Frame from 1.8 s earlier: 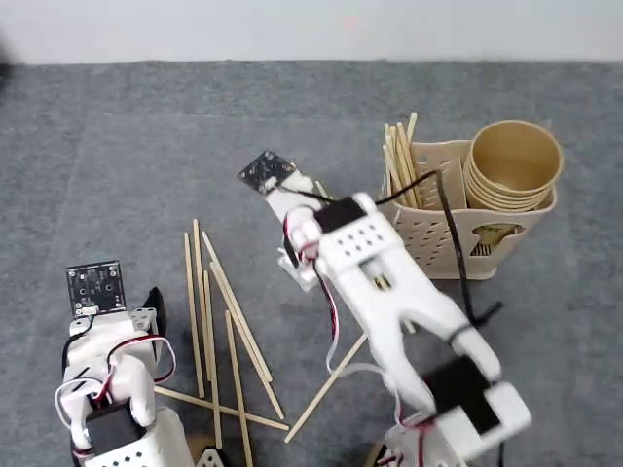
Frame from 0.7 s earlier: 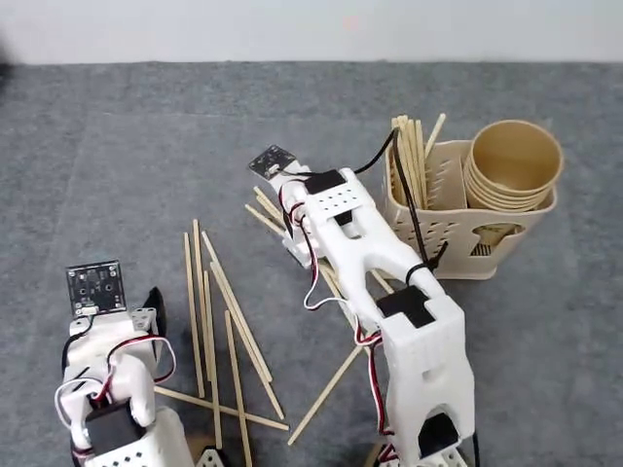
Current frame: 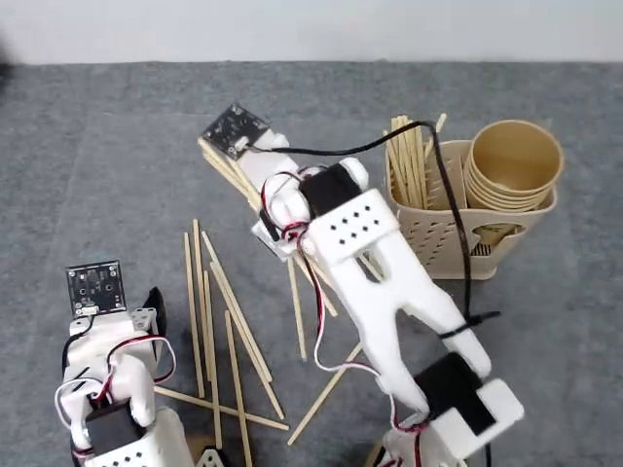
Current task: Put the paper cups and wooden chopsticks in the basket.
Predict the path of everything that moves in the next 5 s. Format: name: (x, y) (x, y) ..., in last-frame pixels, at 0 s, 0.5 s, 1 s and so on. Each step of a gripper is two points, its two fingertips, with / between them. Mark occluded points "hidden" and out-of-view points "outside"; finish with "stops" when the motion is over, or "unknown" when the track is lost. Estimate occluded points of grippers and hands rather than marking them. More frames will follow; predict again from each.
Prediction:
wooden chopstick: (265, 209) (239, 132) (232, 82) (323, 30) (410, 47) (425, 85) (426, 111) (428, 135) (430, 159) stops
wooden chopstick: (270, 222) (262, 175) (253, 130) (335, 79) (412, 85) (419, 125) (418, 146) (420, 161) (421, 175) stops
wooden chopstick: (296, 253) (268, 214) (268, 225) (286, 218) (290, 215) stops
wooden chopstick: (295, 285) (264, 231) (267, 225) (271, 220) stops
left gripper: (109, 297)/(156, 288) (109, 297)/(156, 288) (109, 297)/(156, 288) (109, 297)/(156, 288) (109, 297)/(156, 288) (109, 297)/(156, 288) (112, 296)/(158, 289) (116, 295)/(162, 290) (120, 294)/(165, 291) (136, 293)/(182, 294) (154, 291)/(202, 297)
right gripper: (258, 204)/(269, 197) (240, 152)/(254, 145) (232, 102)/(246, 96) (313, 29)/(332, 21) (396, 47)/(419, 41) (409, 101)/(429, 98) (376, 141)/(401, 135) (337, 178)/(367, 167) (298, 214)/(334, 198) (303, 237)/(341, 220) (320, 256)/(358, 239)

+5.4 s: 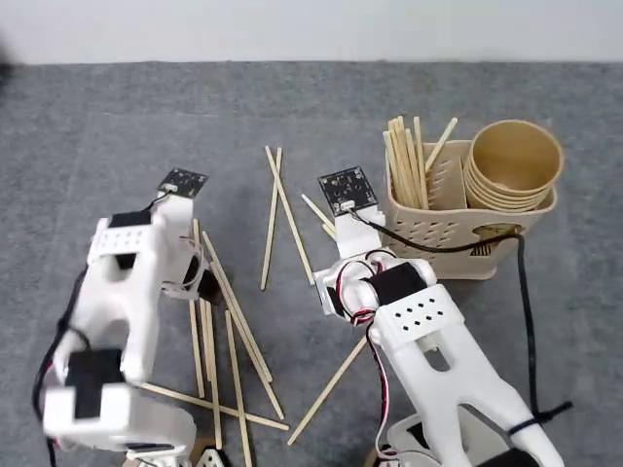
wooden chopstick: (290, 215) (290, 215) (290, 215) (290, 215) (290, 215) (289, 215) (286, 218) (283, 205) (279, 191) (327, 156) (387, 114)
wooden chopstick: (272, 219) (272, 219) (273, 219) (274, 219) (274, 219) (274, 219) (276, 219) (276, 205) (276, 192) (325, 158) (386, 121)
wooden chopstick: (194, 315) (187, 303) (172, 286) (154, 274) (135, 278) (135, 276) (135, 276) (130, 261) (124, 246) (142, 222) (166, 196)
wooden chopstick: (202, 301) (193, 292) (175, 274) (154, 260) (133, 266) (132, 264) (132, 264) (127, 246) (122, 227) (139, 190) (163, 147)
wooden chopstick: (212, 359) (181, 354) (155, 337) (133, 321) (120, 321) (120, 319) (120, 319) (111, 340) (102, 361) (91, 377) (78, 392)
wooden chopstick: (237, 306) (245, 309) (256, 309) (264, 309) stops
wooden chopstick: (200, 402) (196, 410) (195, 416) stops
left gripper: (169, 290)/(218, 300) (183, 284)/(202, 288) (173, 266)/(185, 268) (156, 249)/(167, 250) (134, 247)/(145, 247) (133, 244)/(144, 244) (133, 244)/(144, 244) (127, 228)/(138, 228) (121, 211)/(132, 211) (137, 183)/(148, 183) (159, 151)/(171, 151)
right gripper: (333, 270)/(372, 255) (333, 270)/(372, 255) (330, 263)/(369, 247) (316, 248)/(354, 232) (267, 218)/(306, 200) (261, 209)/(296, 195) (273, 210)/(284, 204) (270, 194)/(281, 188) (268, 178)/(278, 172) (316, 148)/(327, 144) (377, 114)/(390, 112)

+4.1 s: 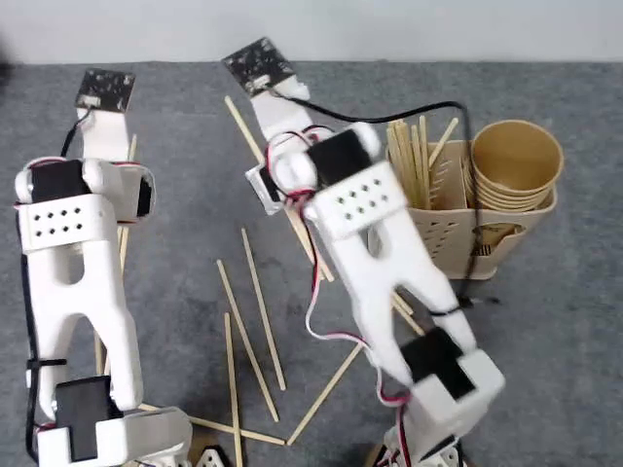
wooden chopstick: (430, 163) (430, 163) (430, 163) (430, 163) (432, 168) (433, 172) (434, 177) (439, 176) (442, 178) stops
wooden chopstick: (278, 189) (339, 147) (399, 106) (442, 76) (443, 76) (448, 74) (446, 92) (440, 180) (430, 255) (423, 275) (423, 275)
wooden chopstick: (276, 189) (337, 151) (398, 113) (442, 86) (442, 89) (447, 91) (444, 117) (452, 216) (482, 332) (502, 389) hidden
wooden chopstick: (123, 243) (147, 217) (171, 191) (190, 162) (200, 154) (212, 152) (219, 154) (218, 163) (218, 169) (229, 160) (296, 117)
wooden chopstick: (121, 224) (144, 181) (167, 139) (184, 95) (193, 86) (205, 84) (212, 86) (212, 94) (211, 99) (221, 91) (293, 58)
wooden chopstick: (100, 365) (88, 380) (76, 395) (66, 407) (63, 407) (60, 407) stops
left gripper: (120, 208)/(130, 208) (142, 176)/(153, 176) (164, 144)/(175, 144) (179, 92)/(192, 92) (188, 70)/(201, 70) (199, 65)/(213, 65) (206, 65)/(220, 65) (207, 73)/(221, 73) (207, 78)/(221, 79) (216, 69)/(229, 70) (287, 29)/(301, 31)
right gripper: (268, 175)/(277, 169) (329, 141)/(340, 137) (389, 108)/(403, 105) (434, 85)/(447, 84) (436, 82)/(449, 81) (442, 76)/(456, 74) (439, 108)/(452, 106) (432, 137)/(472, 134) (434, 152)/(494, 150) (436, 185)/(498, 184) (432, 251)/(491, 251)

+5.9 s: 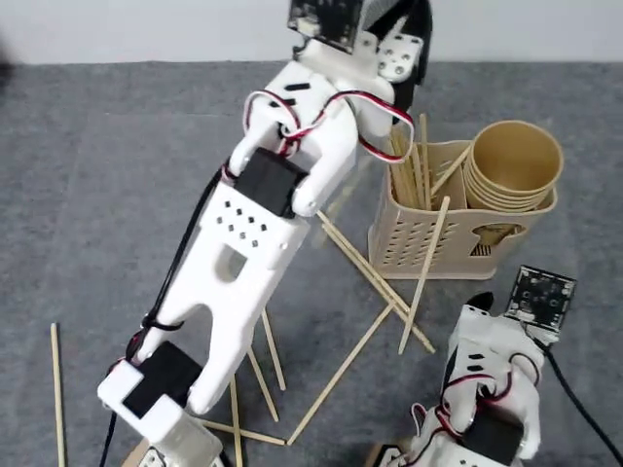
wooden chopstick: (423, 275) (423, 275) (423, 275) (423, 275) (418, 270) (419, 246) (447, 174) (447, 143) (414, 202) (407, 214) (407, 214)
wooden chopstick: (356, 254) (347, 263) stops
wooden chopstick: (379, 287) (367, 296) stops
wooden chopstick: (358, 175) (281, 157) (266, 154) stops
wooden chopstick: (389, 107) (374, 128) stops
left gripper: (401, 0)/(424, 0) (375, 17)/(401, 15) (245, 66)/(268, 64) (180, 116)/(204, 117) (185, 142)/(209, 145) (192, 153)/(215, 156) (196, 157)/(219, 160) (197, 161)/(220, 163) (197, 161)/(220, 163) (195, 160)/(218, 163) (188, 156)/(211, 160)
right gripper: (490, 294)/(538, 309) (493, 293)/(541, 309) (450, 281)/(498, 287) (412, 266)/(459, 263) (407, 255)/(438, 254) (414, 232)/(427, 233) (438, 157)/(455, 160) (447, 137)/(468, 138) (459, 243)/(500, 244) (475, 323)/(516, 328) (467, 353)/(507, 360)

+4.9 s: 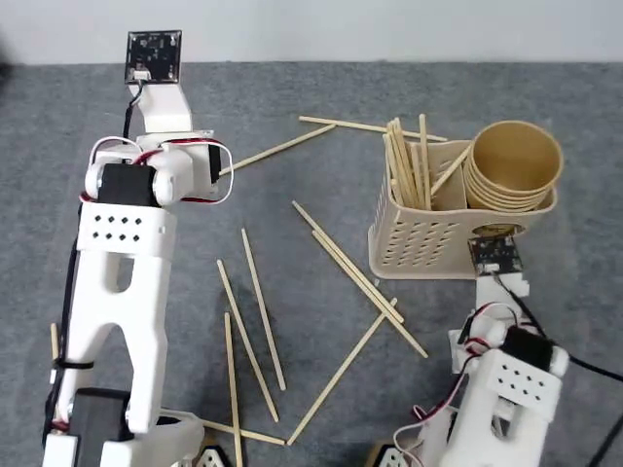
wooden chopstick: (490, 389) (490, 389) (485, 390) (480, 391) (496, 377) (524, 352) (535, 331) (524, 333) (524, 333) (526, 329) (538, 310)
wooden chopstick: (264, 309) (264, 309) (264, 309) (264, 309) (264, 309) (264, 309) (264, 309) (264, 309) (258, 308) (234, 300) (234, 275)
wooden chopstick: (247, 341) (247, 341) (247, 341) (247, 341) (247, 341) (247, 341) (247, 341) (247, 341) (237, 336) (190, 315) (164, 309)
wooden chopstick: (234, 397) (234, 397) (234, 397) (234, 397) (234, 397) (234, 397) (234, 397) (234, 397) (224, 399) (175, 405) (118, 398)
wooden chopstick: (194, 420) (194, 420) (194, 420) (194, 420) (194, 420) (194, 420) (194, 420) (194, 420) (193, 423) (188, 433) (189, 430)
left gripper: (188, 156)/(211, 160) (188, 156)/(211, 160) (189, 158)/(212, 161) (190, 160)/(213, 163) (190, 161)/(213, 163) (190, 161)/(213, 163) (189, 202)/(222, 208) (204, 251)/(243, 262) (231, 263)/(262, 270) (250, 250)/(260, 253) (249, 222)/(259, 225)
right gripper: (465, 352)/(506, 358) (473, 358)/(512, 366) (471, 362)/(500, 368) (470, 365)/(487, 369) (489, 346)/(499, 348) (517, 323)/(528, 325) (531, 303)/(541, 306) (519, 308)/(530, 310) (519, 308)/(530, 310) (522, 305)/(532, 307) (536, 287)/(546, 290)

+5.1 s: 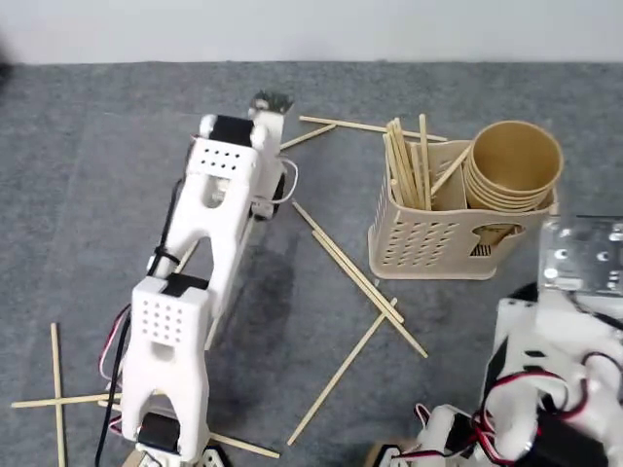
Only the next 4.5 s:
wooden chopstick: (425, 176) (425, 176) (425, 176) (425, 176) (425, 176) (425, 176) (435, 176) (451, 176) stops
wooden chopstick: (540, 306) (534, 181) (501, 97) (451, 137) (421, 186) (419, 193) (428, 188) (445, 179) stops
wooden chopstick: (234, 270) (205, 187) (178, 156) (183, 143) (244, 80) (341, 38) (392, 63) (409, 112) (413, 176) (415, 179)
left gripper: (249, 216)/(259, 219) (205, 151)/(215, 153) (173, 126)/(183, 126) (179, 104)/(189, 104) (240, 37)/(251, 38) (338, 0)/(350, 1) (390, 25)/(402, 26) (408, 66)/(419, 68) (350, 106)/(399, 120) (164, 121)/(216, 124)
right gripper: (538, 283)/(549, 286) (530, 165)/(546, 168) (497, 81)/(513, 82) (474, 81)/(509, 79) (484, 154)/(508, 154) (508, 225)/(516, 226) (519, 246)/(527, 248) stops

